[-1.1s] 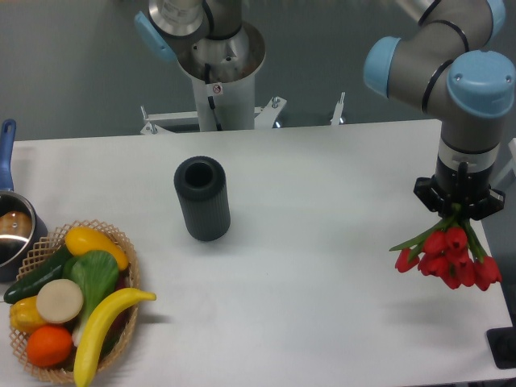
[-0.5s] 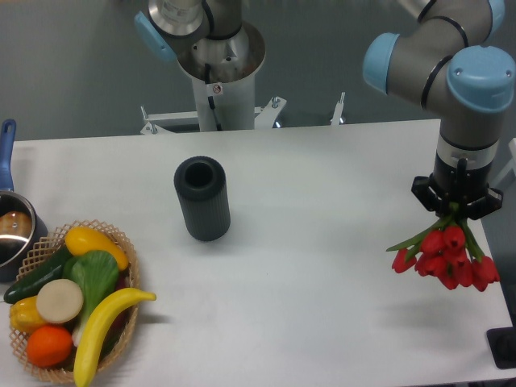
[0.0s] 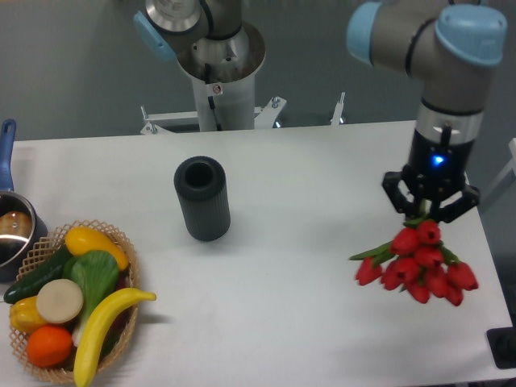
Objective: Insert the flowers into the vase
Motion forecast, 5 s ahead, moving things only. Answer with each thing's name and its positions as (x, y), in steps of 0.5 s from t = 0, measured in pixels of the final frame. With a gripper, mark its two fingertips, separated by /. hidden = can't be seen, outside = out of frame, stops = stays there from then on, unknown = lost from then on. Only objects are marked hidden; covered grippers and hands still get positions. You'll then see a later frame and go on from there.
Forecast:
red tulip bouquet: (417, 258) (342, 233) (260, 188) (198, 141) (178, 125) (173, 125) (172, 134) (168, 145) (166, 152) (175, 157) (183, 165)
dark cylindrical vase: (202, 198) (202, 198) (202, 198) (202, 198) (202, 198) (202, 198) (202, 198) (202, 198) (202, 198) (203, 201) (206, 211)
gripper: (421, 234)/(421, 234) (342, 230)/(342, 230) (256, 190)/(255, 190) (202, 151)/(199, 149) (182, 134)/(177, 131) (180, 135)/(175, 131) (183, 143)/(177, 139) (180, 154)/(173, 149) (178, 164)/(167, 155) (190, 176)/(166, 155) (219, 179)/(184, 151)

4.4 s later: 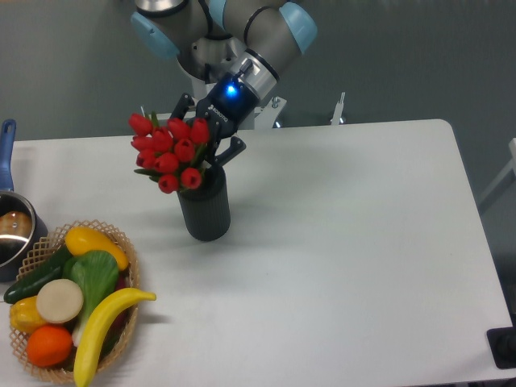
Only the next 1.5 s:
red tulip bouquet: (173, 155) (181, 163) (189, 172) (197, 181)
dark cylindrical vase: (202, 198) (205, 209) (208, 219) (211, 230)
gripper: (188, 175)/(167, 156) (216, 179)/(180, 151) (242, 174)/(203, 149) (281, 165)/(239, 147)

